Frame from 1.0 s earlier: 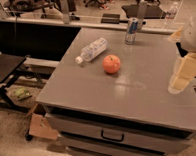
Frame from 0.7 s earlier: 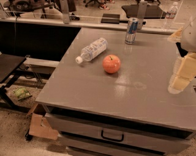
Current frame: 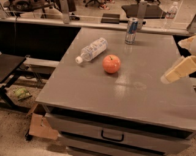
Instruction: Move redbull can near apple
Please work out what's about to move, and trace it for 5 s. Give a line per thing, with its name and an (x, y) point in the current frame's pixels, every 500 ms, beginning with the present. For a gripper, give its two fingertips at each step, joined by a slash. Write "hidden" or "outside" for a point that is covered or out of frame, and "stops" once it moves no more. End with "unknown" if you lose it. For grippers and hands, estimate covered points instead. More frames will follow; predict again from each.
robot gripper: (163, 80)/(179, 43) (149, 67)/(171, 43) (140, 53)/(165, 37) (138, 51)/(164, 36) (136, 51)/(162, 36) (134, 50)/(159, 36) (128, 48)/(152, 35) (122, 43)/(144, 32) (119, 37)/(137, 28) (123, 33)/(130, 28) (126, 34)/(132, 29)

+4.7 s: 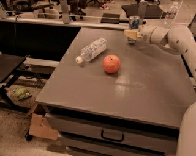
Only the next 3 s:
Red Bull can: (133, 30) (135, 32) (132, 40) (129, 47) (128, 50) (128, 53) (131, 54)
robot gripper: (125, 32)/(132, 28) (127, 35)/(133, 30) (124, 43)/(130, 37) (121, 51)/(127, 44) (119, 54)/(126, 47) (119, 58)/(127, 48) (119, 61)/(135, 47)

